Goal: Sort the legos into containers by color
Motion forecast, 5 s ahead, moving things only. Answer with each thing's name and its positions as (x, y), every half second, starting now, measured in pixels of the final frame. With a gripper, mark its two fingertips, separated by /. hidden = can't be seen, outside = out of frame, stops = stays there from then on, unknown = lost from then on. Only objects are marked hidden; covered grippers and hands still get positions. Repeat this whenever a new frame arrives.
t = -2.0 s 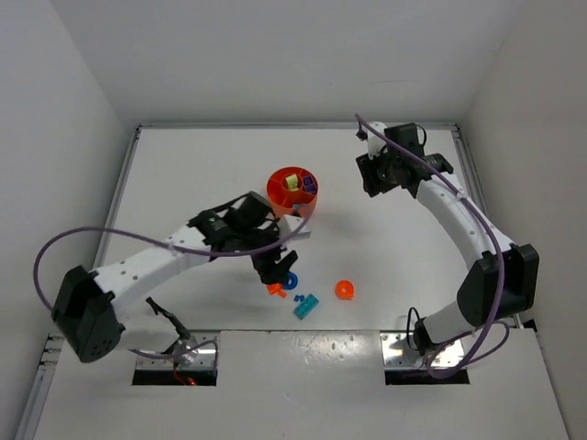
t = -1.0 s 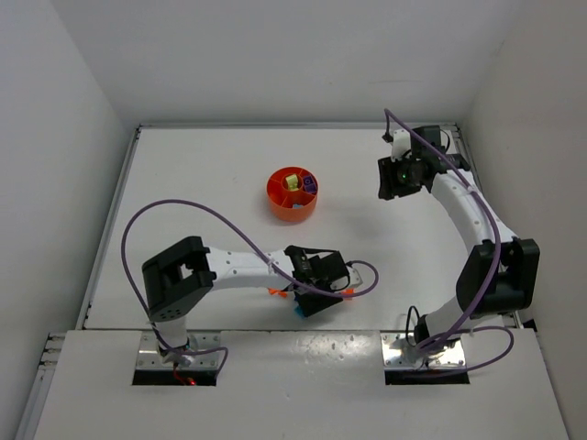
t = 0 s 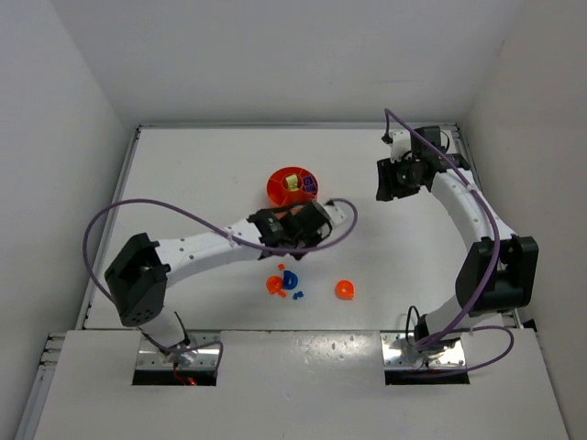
left gripper: (298, 258)/(304, 244) (293, 208)/(294, 196) (292, 209)/(291, 196) (292, 211)/(288, 198) (292, 212)/(288, 199) (293, 212)/(286, 197) (310, 201)/(282, 168) (274, 193)/(263, 153) (234, 201)/(235, 159) (215, 211)/(212, 169) (212, 210)/(200, 175)
right gripper: (378, 201)/(378, 162) (377, 201)/(377, 162) (376, 201)/(376, 163) (376, 202)/(376, 163) (375, 203)/(375, 164) (373, 203)/(374, 164) (373, 204)/(374, 165) (365, 220)/(359, 184) (355, 252)/(338, 223) (332, 279)/(306, 259) (309, 277)/(277, 271)

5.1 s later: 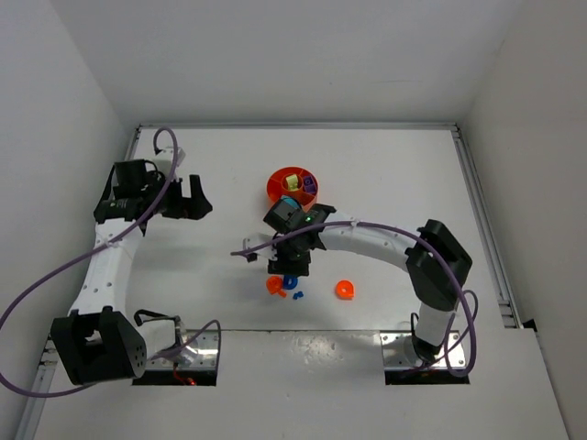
left gripper: (212, 209)/(198, 176) (204, 208)/(182, 174) (200, 209)/(174, 175) (197, 209)/(169, 176) stops
right gripper: (305, 276)/(271, 273) (305, 282)/(279, 289) (303, 282)/(280, 291) (300, 278)/(284, 286) (301, 267)/(285, 273) (280, 201)/(269, 198) (284, 202)/(273, 198) (284, 203)/(273, 199) (289, 212)/(275, 206) (296, 213)/(283, 207) (300, 209)/(287, 204)

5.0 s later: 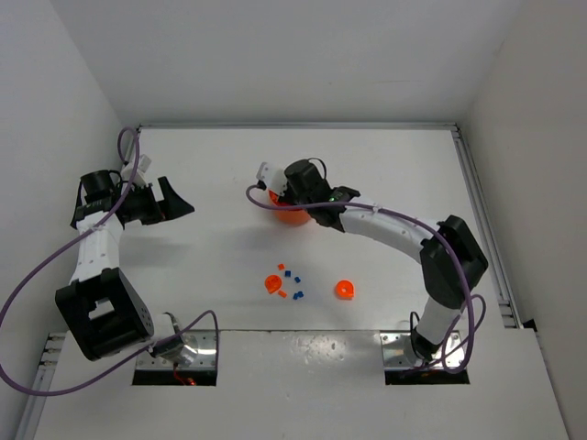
right gripper: (300, 209)/(287, 203) (290, 218)/(275, 214) (290, 221)/(275, 218) (292, 225)/(278, 223) (295, 223)/(281, 221) (297, 219)/(283, 215) (306, 224)/(288, 211) (316, 271)/(296, 250) (299, 271)/(276, 251) (298, 276)/(273, 260) (297, 281)/(269, 270)

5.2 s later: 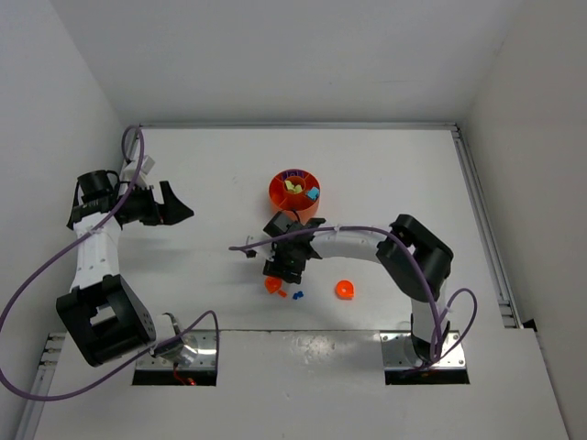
left gripper: (194, 214)/(167, 181) (193, 214)/(166, 181) (193, 214)/(166, 181) (192, 213)/(166, 181) (194, 212)/(168, 180) (197, 212)/(175, 180) (201, 211)/(181, 180) (201, 210)/(182, 179) (222, 220)/(206, 190) (264, 257)/(268, 237) (286, 278)/(300, 270)
right gripper: (297, 283)/(268, 274) (295, 277)/(278, 271) (296, 240)/(289, 237) (302, 209)/(295, 206) (305, 205)/(297, 201) (304, 203)/(296, 199) (304, 202)/(295, 198) (304, 200)/(291, 193) (313, 201)/(295, 184) (350, 209)/(331, 177) (374, 207)/(364, 170)

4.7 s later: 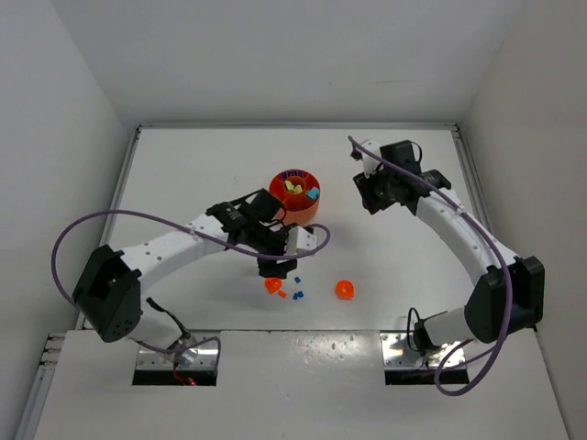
left gripper: (279, 278)/(296, 265) (293, 279)/(303, 275) (295, 281)/(303, 278) (296, 282)/(301, 279) (293, 273)/(298, 270) (269, 210)/(274, 205) (274, 207)/(278, 203) (280, 205)/(286, 201) (285, 204)/(293, 199) (277, 229)/(293, 218) (280, 289)/(301, 276)
right gripper: (371, 214)/(355, 179) (376, 201)/(372, 163) (374, 201)/(372, 162) (372, 202)/(371, 162) (372, 201)/(371, 162) (372, 200)/(370, 160) (371, 199)/(370, 159) (370, 199)/(369, 160) (370, 200)/(368, 161) (377, 202)/(371, 163) (376, 208)/(368, 169)

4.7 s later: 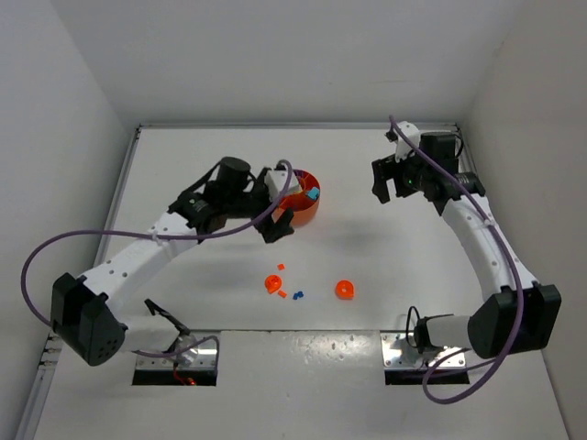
tiny blue lego: (300, 294) hidden hidden hidden hidden hidden (310, 302) (310, 302) hidden hidden hidden
left gripper: (272, 242)/(293, 227) (283, 310)/(304, 298) (288, 307)/(303, 298) (292, 304)/(302, 298) (294, 301)/(300, 297) (289, 291)/(295, 287) (274, 256)/(280, 252) (264, 217)/(268, 212) (255, 207)/(258, 202) stops
right gripper: (381, 203)/(373, 163) (373, 210)/(365, 171) (370, 211)/(364, 173) (368, 212)/(363, 175) (367, 213)/(362, 175) (361, 217)/(358, 179) (342, 244)/(335, 207) (318, 289)/(299, 261) (313, 305)/(285, 293) (313, 303)/(283, 297) (314, 304)/(284, 301)

